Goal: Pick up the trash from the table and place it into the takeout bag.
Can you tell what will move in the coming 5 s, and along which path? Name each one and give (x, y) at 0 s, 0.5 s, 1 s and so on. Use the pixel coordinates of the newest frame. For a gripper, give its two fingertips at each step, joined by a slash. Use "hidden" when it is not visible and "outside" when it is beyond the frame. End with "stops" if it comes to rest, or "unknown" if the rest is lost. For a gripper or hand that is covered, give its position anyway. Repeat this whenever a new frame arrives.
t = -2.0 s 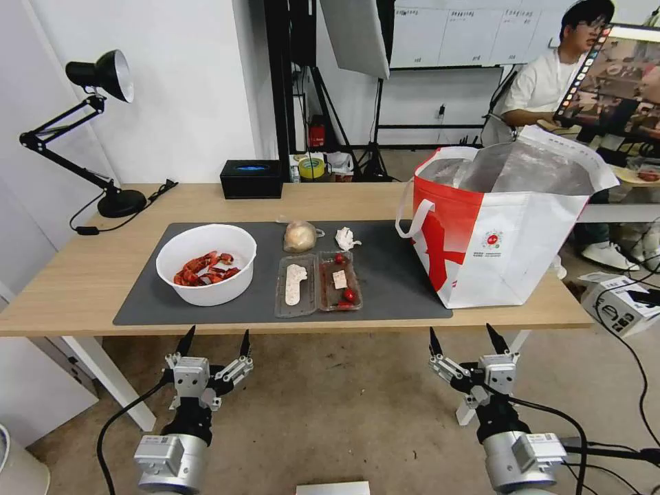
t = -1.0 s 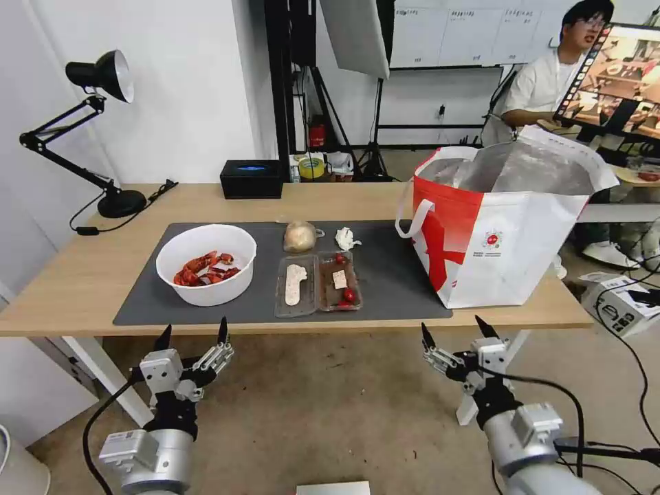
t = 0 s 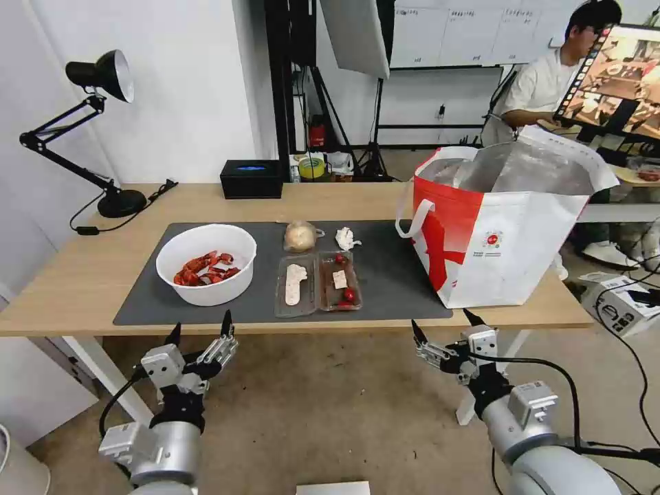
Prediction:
robot's left gripper: (180, 328)/(230, 312) (208, 331)/(245, 305) (269, 330)/(293, 298) (295, 326)/(313, 292) (302, 326)/(321, 294) (301, 322)/(319, 290) (306, 323)/(324, 291) (308, 322)/(327, 290) (305, 319)/(325, 288) (302, 312)/(321, 281) (291, 292)/(310, 261)
robot's right gripper: (465, 313)/(414, 323) (457, 311)/(407, 323) (460, 314)/(409, 325) (463, 318)/(412, 330) (464, 322)/(414, 333) (461, 324)/(412, 336) stops

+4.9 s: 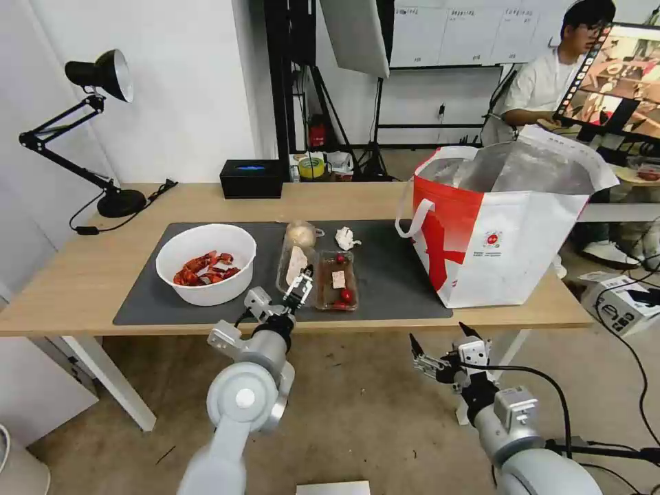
clear plastic clamshell box with tomatoes: (318, 276) (321, 273) (325, 273) (332, 275) (335, 277) stops
robot's left gripper: (293, 296)/(311, 265) (289, 281)/(309, 251) (298, 278)/(320, 250) (320, 274)/(344, 247) (318, 268)/(348, 248) (327, 262)/(352, 272) (335, 276)/(340, 280) (337, 284)/(337, 284) (329, 282)/(329, 282) stops
robot's right gripper: (461, 326)/(412, 337) (459, 328)/(410, 339) (460, 329)/(411, 339) (461, 329)/(412, 339) (463, 329)/(413, 338) (460, 326)/(411, 336) (460, 316)/(411, 325) (448, 286)/(407, 282) (401, 274)/(370, 263) (372, 272)/(345, 256) (362, 268)/(333, 251)

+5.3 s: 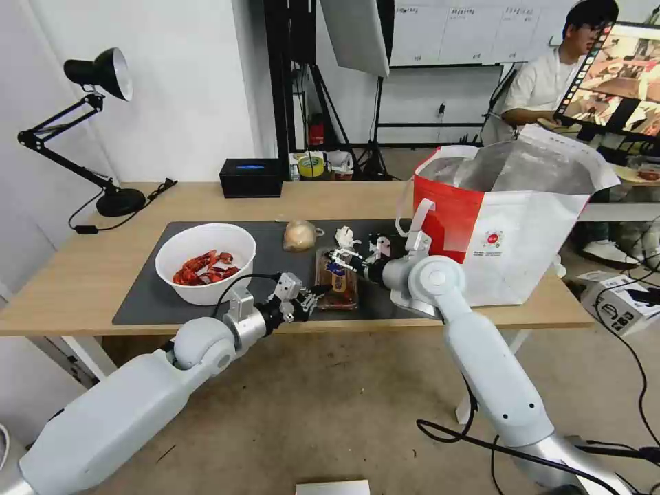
clear plastic clamshell box with tomatoes: (336, 278) (336, 278) (334, 279) (331, 279) (330, 278) (338, 258) (368, 193) (437, 164) (505, 134) (488, 152) (473, 164)
robot's left gripper: (332, 287)/(332, 287) (332, 288)/(332, 288) (335, 288)/(335, 288) (334, 288)/(334, 288) (327, 285)/(327, 285) (287, 289)/(295, 293) (268, 299)/(295, 315) (265, 302)/(299, 322) (265, 302)/(299, 322) (271, 303)/(304, 322) (271, 301)/(305, 320)
robot's right gripper: (356, 272)/(326, 256) (350, 277)/(321, 262) (344, 278)/(316, 263) (338, 277)/(325, 270) (335, 270)/(335, 270) (340, 253)/(340, 253) (385, 160)/(385, 160) (499, 97)/(499, 97) (518, 119)/(518, 119) (497, 149)/(496, 149) (485, 156)/(483, 156)

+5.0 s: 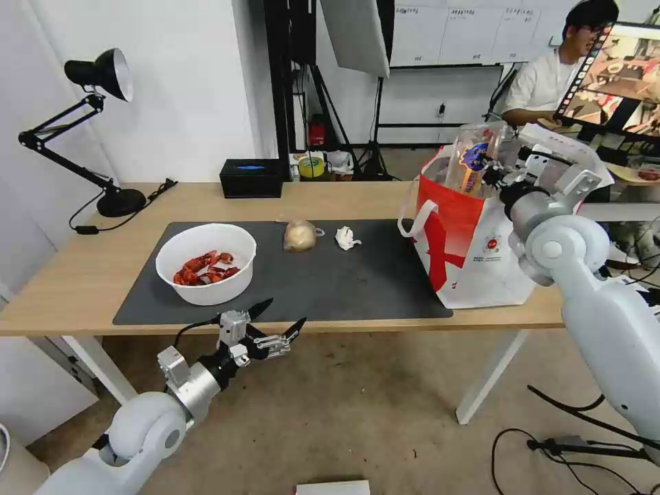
robot's left gripper: (271, 301)/(305, 320) (265, 294)/(299, 313) (261, 292)/(296, 311) (241, 294)/(277, 311) (209, 317)/(246, 330) (192, 337)/(230, 346) (195, 342)/(233, 352) (198, 337)/(236, 347) (203, 330)/(242, 342) stops
robot's right gripper: (485, 156)/(483, 156) (492, 165)/(469, 154) (464, 149)/(426, 141) (412, 227)/(374, 245) (417, 283)/(377, 301) (423, 316)/(383, 332) (422, 323)/(382, 337) (414, 312)/(374, 326) (385, 271)/(347, 286) (361, 239)/(322, 245) (365, 233)/(329, 236)

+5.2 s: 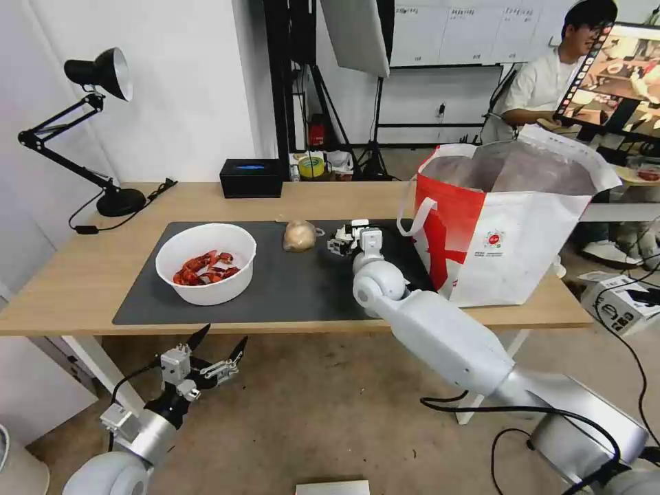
crumpled white tissue: (346, 238) (346, 238) (346, 238) (348, 233) (350, 227) (374, 202) (429, 149) hidden hidden hidden hidden
robot's right gripper: (370, 233)/(334, 236) (368, 234)/(333, 235) (363, 234)/(330, 235) (353, 239)/(339, 239) (347, 228)/(347, 228) (358, 203)/(358, 203) (422, 145)/(422, 145) (479, 137)/(478, 137) (497, 140)/(468, 140) (509, 138)/(455, 140) (449, 146)/(400, 154)

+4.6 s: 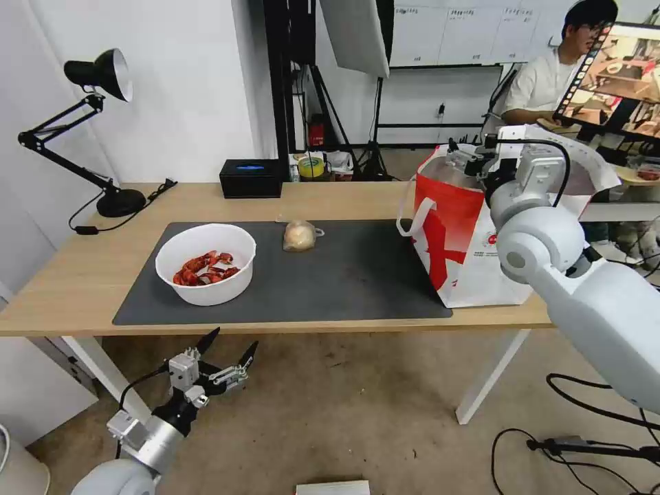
robot's left gripper: (218, 331)/(257, 344) (217, 331)/(257, 344) (217, 333)/(257, 346) (216, 338)/(256, 351) (214, 344)/(255, 357) (216, 346)/(256, 360) (218, 347)/(258, 360) (217, 347)/(257, 360) (214, 341)/(254, 354) stops
robot's right gripper: (505, 137)/(452, 140) (435, 163)/(387, 174) (411, 242)/(367, 259) (416, 297)/(373, 312) (418, 322)/(376, 335) (417, 331)/(375, 343) (406, 321)/(365, 335) (366, 261)/(329, 275) (340, 224)/(305, 233) (315, 219)/(282, 223) (311, 226)/(280, 232)

